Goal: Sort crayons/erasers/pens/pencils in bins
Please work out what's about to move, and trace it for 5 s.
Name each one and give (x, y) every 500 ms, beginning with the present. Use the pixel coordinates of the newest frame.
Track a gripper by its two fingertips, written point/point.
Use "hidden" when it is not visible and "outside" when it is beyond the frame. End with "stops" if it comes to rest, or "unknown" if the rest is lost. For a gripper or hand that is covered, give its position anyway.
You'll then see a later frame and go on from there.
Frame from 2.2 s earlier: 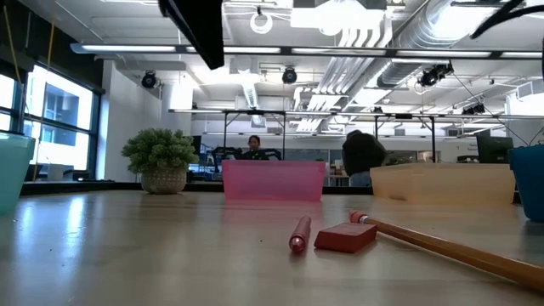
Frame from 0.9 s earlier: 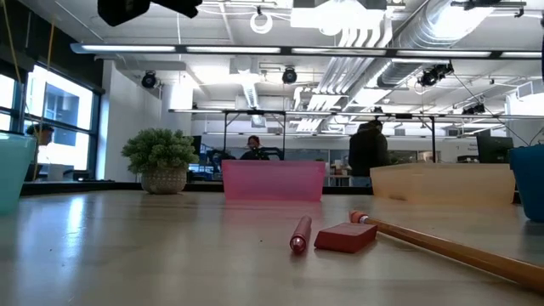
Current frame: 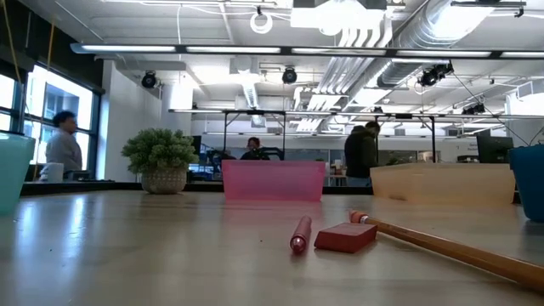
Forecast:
orange wooden pencil: (455, 247) (455, 247) (455, 247) (455, 247) (455, 247) (456, 239) (451, 195) (446, 150) hidden hidden hidden
robot's left gripper: outside outside outside (142, 15)/(140, 6) (153, 30)/(152, 15) (152, 31)/(151, 17) (149, 30)/(147, 15) (147, 29)/(145, 12) (143, 30)/(138, 1) (149, 7)/outside outside
robot's right gripper: outside (342, 15)/(361, 32) (345, 92)/(372, 101) (331, 152)/(362, 159) (337, 199)/(370, 202) (353, 228)/(377, 227) (380, 228)/(381, 228) (359, 177)/(362, 177) (302, 59)/(304, 60) outside outside

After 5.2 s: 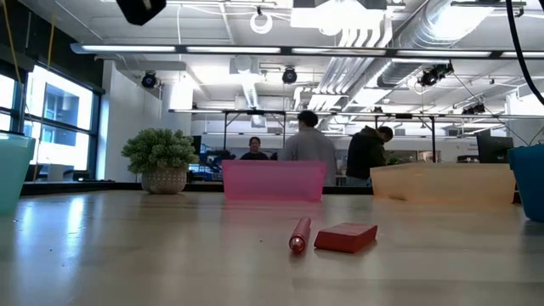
robot's left gripper: outside outside outside outside (134, 17)/(133, 14) outside outside outside outside outside outside
robot's right gripper: outside outside outside outside outside outside (232, 47)/(251, 66) (242, 71)/(257, 85) (254, 56)/(254, 76) (272, 58)/(251, 74) (313, 148)/(277, 149)

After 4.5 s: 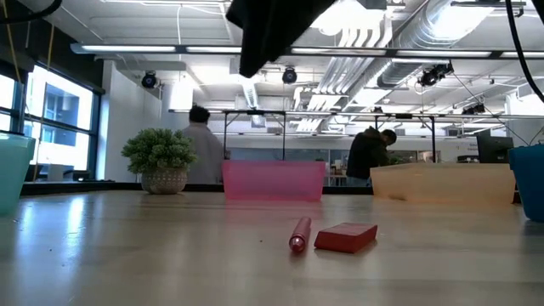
red crayon: (300, 235) (298, 236) (296, 237) (291, 236) (287, 234) (284, 227) (279, 217) (280, 192) (299, 144) (317, 96) (358, 92)
robot's right gripper: (272, 58)/(251, 74) (313, 148)/(277, 149) (333, 219)/(291, 205) (314, 238)/(285, 229) (315, 266)/(313, 265) (314, 254)/(313, 253) (293, 218)/(293, 218) (279, 190)/(279, 190) (297, 123)/(297, 123) (319, 94)/(319, 94) (367, 88)/(367, 88)

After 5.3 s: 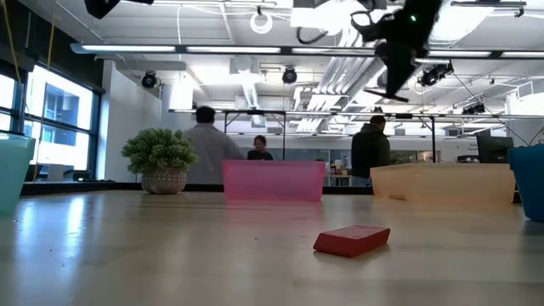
red crayon: (386, 95) (418, 145) hidden hidden hidden hidden hidden hidden hidden hidden hidden
robot's left gripper: (154, 0)/outside (158, 7)/outside (158, 9)/outside (164, 19)/(169, 8) (169, 30)/(174, 20) (163, 38)/(168, 28) (108, 73)/(113, 67) (71, 81)/(73, 75) (73, 81)/(75, 76) (74, 81)/(77, 76) (74, 81)/(80, 76)
robot's right gripper: (388, 97)/(388, 97) (420, 145)/(420, 145) (435, 171)/(435, 171) (441, 186)/(442, 186) (425, 179)/(431, 178) (385, 145)/(390, 145) (349, 90)/(352, 95) (318, 18)/(323, 28) (325, 22)/(325, 32) (350, 8)/(343, 23) (402, 36)/(360, 62)

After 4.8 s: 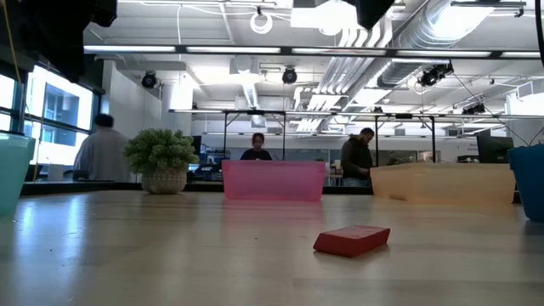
red eraser: (352, 241) (352, 241) (352, 241) (352, 241) (350, 240) (351, 230) (364, 182) (377, 134) (400, 91) (460, 70) (496, 58)
robot's left gripper: (74, 81)/(79, 76) (74, 81)/(80, 76) (75, 81)/(81, 76) (78, 84)/(83, 79) (78, 84)/(82, 79) (78, 84)/(82, 79) (79, 84)/(81, 79) (79, 84)/(80, 79) (77, 83)/(77, 79) (77, 83)/(78, 78) (133, 48)/(137, 34)
robot's right gripper: (390, 0)/(364, 27) (396, 101)/(345, 110) (402, 210)/(336, 198) (396, 256)/(339, 240) (383, 256)/(354, 247) (383, 256)/(370, 252) (406, 222)/(395, 221) (410, 160)/(403, 160) (399, 88)/(397, 89) (440, 51)/(436, 51) outside

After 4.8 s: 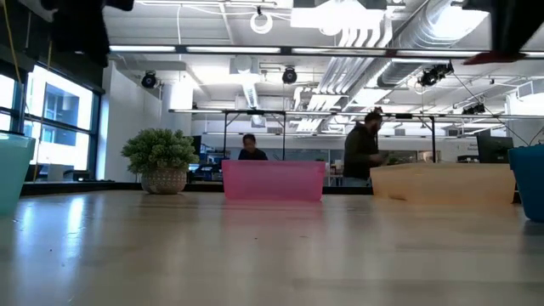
robot's left gripper: (102, 68)/(103, 57) (172, 21)/(176, 4) (193, 0)/outside (193, 0)/outside outside outside (144, 5)/(143, 5) (132, 17)/(132, 17) (140, 35)/(140, 35) (138, 39)/(138, 39) (143, 58)/(143, 58)
robot's right gripper: (503, 59)/(498, 61) outside outside outside outside (414, 15)/(417, 44) (386, 18)/(392, 41) (384, 25)/(391, 46) (405, 8)/(410, 29) (411, 11)/(416, 30) (411, 14)/(416, 33)

